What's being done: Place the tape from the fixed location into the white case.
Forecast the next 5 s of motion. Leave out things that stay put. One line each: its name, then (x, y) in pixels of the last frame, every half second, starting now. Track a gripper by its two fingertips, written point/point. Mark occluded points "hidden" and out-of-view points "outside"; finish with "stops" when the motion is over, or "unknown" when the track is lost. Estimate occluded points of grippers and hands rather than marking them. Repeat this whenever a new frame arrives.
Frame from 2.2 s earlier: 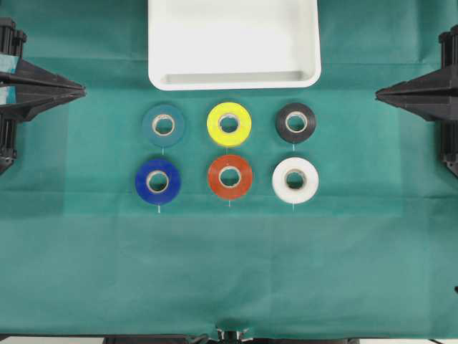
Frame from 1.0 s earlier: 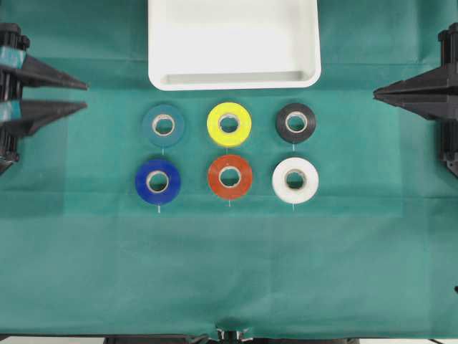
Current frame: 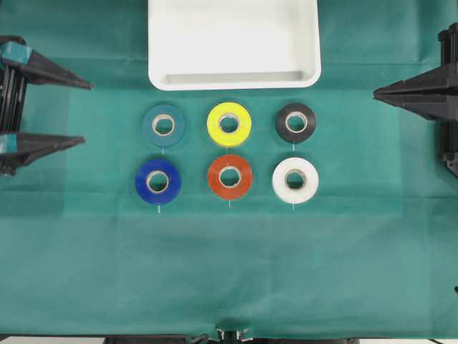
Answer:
robot's left gripper: (95, 83)/(84, 149) (94, 103)/(78, 169) (109, 107)/(93, 172) (195, 116)/(183, 182) (282, 125)/(270, 195) (303, 129)/(291, 199) (305, 140)/(292, 205) (308, 151)/(295, 212) (306, 157)/(293, 218) (306, 160)/(293, 221) (305, 162)/(292, 222)

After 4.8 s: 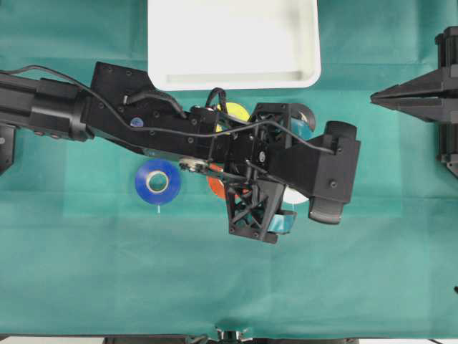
robot's left gripper: (306, 161)/(293, 221) (303, 165)/(291, 221) (299, 159)/(290, 212) (298, 165)/(289, 214) (297, 170)/(288, 217) (296, 173)/(288, 219) (295, 173)/(286, 218) (291, 191)/(289, 204) (291, 191)/(288, 204) (291, 191)/(288, 204) (287, 190)/(284, 203)

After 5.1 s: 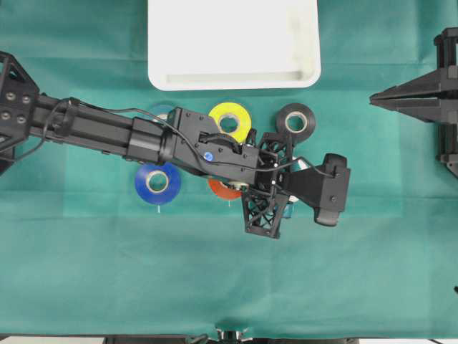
white tape roll: (294, 179) (301, 174) (306, 169) (310, 165) (314, 162) (312, 157) (304, 102) (277, 52) (248, 5) (247, 8) (240, 15)
robot's left gripper: (288, 190)/(286, 203) (301, 185)/(298, 200) (302, 181)/(299, 197) (310, 177)/(306, 194) (313, 176)/(309, 193) (311, 174)/(307, 192) (305, 122)/(304, 139) (274, 43)/(276, 59) (254, 19)/(258, 35) (255, 19)/(258, 34) (246, 31)/(249, 45)

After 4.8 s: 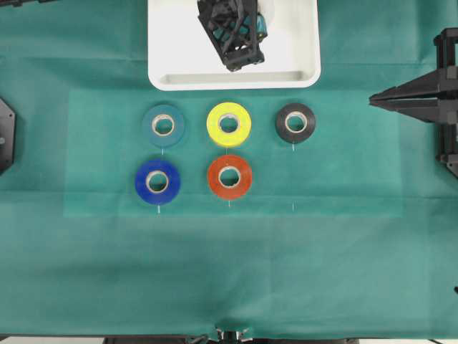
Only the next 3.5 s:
white tape roll: (247, 10) (232, 20) (226, 21) stops
robot's left gripper: (253, 24)/(256, 39) (239, 33)/(242, 47) (232, 33)/(236, 45) (229, 34)/(232, 45) (229, 23)/(239, 53) (226, 21)/(239, 60) (219, 10)/(232, 52) (218, 6)/(231, 50)

